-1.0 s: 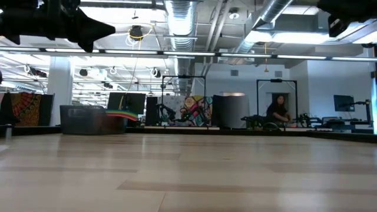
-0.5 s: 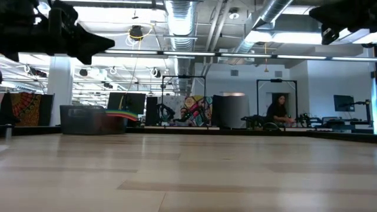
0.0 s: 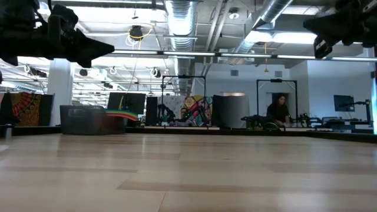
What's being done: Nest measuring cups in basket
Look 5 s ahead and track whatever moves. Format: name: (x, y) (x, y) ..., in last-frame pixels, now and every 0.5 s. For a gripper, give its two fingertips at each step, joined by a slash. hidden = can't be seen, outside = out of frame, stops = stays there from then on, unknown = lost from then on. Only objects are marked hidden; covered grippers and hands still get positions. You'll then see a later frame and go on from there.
robot's left gripper: (112, 47)/(112, 47) (112, 51)/(112, 51) (111, 55)/(111, 55) (108, 60)/(108, 60) (107, 40)/(107, 40) (108, 41)/(108, 41) (97, 44)/(97, 44) (96, 52)/(96, 52) (103, 67)/(103, 67) stops
robot's right gripper: (304, 24)/(304, 24) (307, 23)/(307, 23) (306, 32)/(306, 32) (305, 41)/(305, 41) (307, 34)/(306, 35) (313, 39)/(311, 40) (314, 40)/(310, 43) stops

